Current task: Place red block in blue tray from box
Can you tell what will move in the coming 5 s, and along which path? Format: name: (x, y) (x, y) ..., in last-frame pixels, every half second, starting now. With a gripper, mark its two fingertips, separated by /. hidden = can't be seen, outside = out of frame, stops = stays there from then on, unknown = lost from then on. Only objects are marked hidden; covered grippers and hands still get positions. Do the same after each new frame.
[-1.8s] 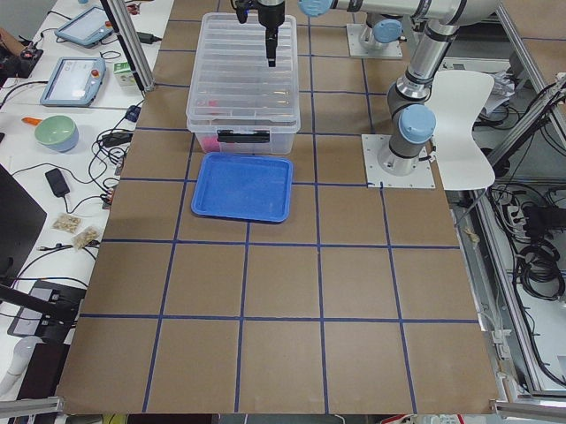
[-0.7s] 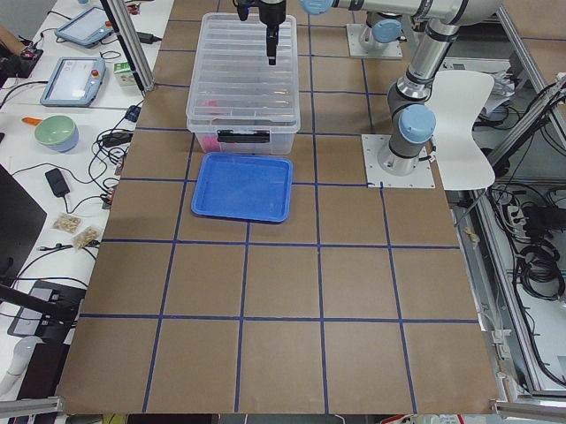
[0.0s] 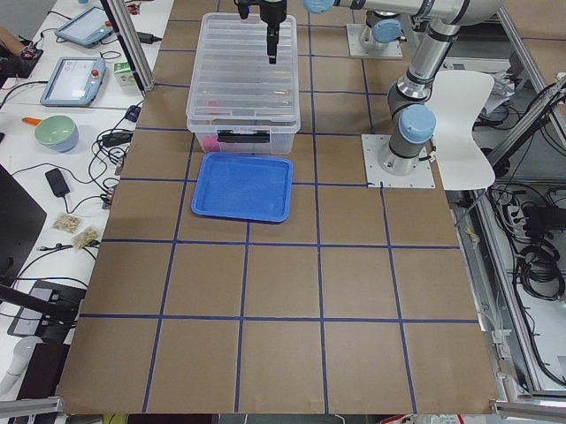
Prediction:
clear ribbed plastic lid: (246, 66) (246, 66) (246, 65) (246, 61) (246, 53) (246, 44) (247, 37) (247, 33) (248, 29) stops
robot's right gripper: (256, 12)/(258, 2) (253, 19)/(255, 8) (254, 20)/(256, 8) (254, 18)/(255, 6) (253, 12)/outside (253, 6)/outside (254, 2)/outside outside outside outside outside

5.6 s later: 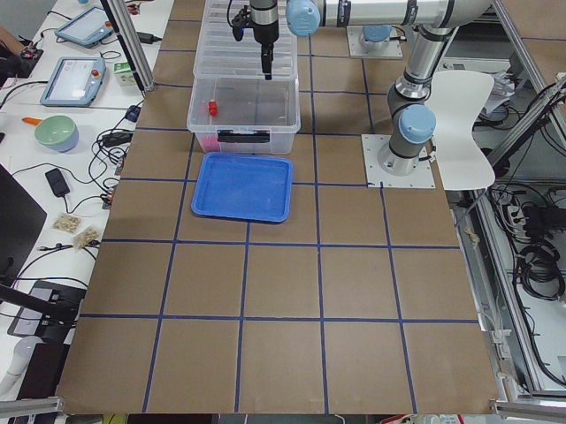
robot's left gripper: (269, 79)/(271, 62) (265, 100)/(269, 83) (264, 112)/(268, 95) (264, 122)/(267, 106) (265, 130)/(268, 113) (266, 134)/(268, 118) (266, 138)/(268, 123) (266, 136)/(267, 129) (262, 129)/(262, 123) (260, 112)/(261, 106) (257, 117)/(258, 110)

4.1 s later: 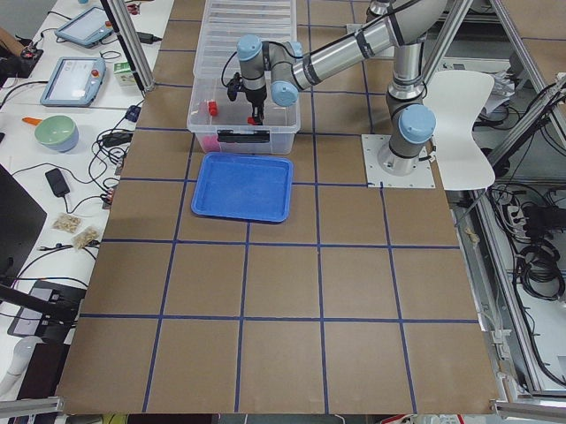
red block: (255, 121) (252, 117) (249, 116) (249, 147) (248, 178) (248, 186) (248, 190) stops
clear ribbed plastic lid: (248, 26) (248, 26) (248, 26) (248, 26) (248, 26) (248, 28) (248, 31) (248, 34) (247, 44) (247, 55) (246, 62)
robot's left gripper: (261, 125)/(262, 119) (260, 109)/(261, 103) (257, 125)/(258, 118) (255, 166)/(257, 158) (253, 192)/(256, 184) (253, 199)/(255, 191) (249, 197)/(255, 179) (250, 163)/(256, 144) (255, 117)/(259, 99) (261, 88)/(265, 73) (263, 78)/(265, 61)
robot's right gripper: outside outside outside outside outside outside outside outside (255, 0)/outside (254, 7)/outside (253, 13)/(253, 1)

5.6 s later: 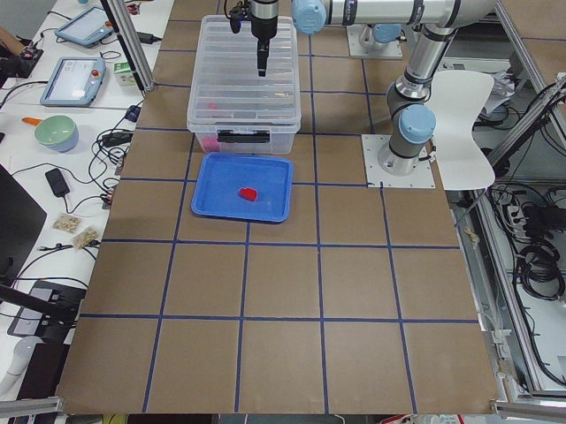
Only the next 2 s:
robot's right gripper: (253, 15)/(253, 3) outside outside stops

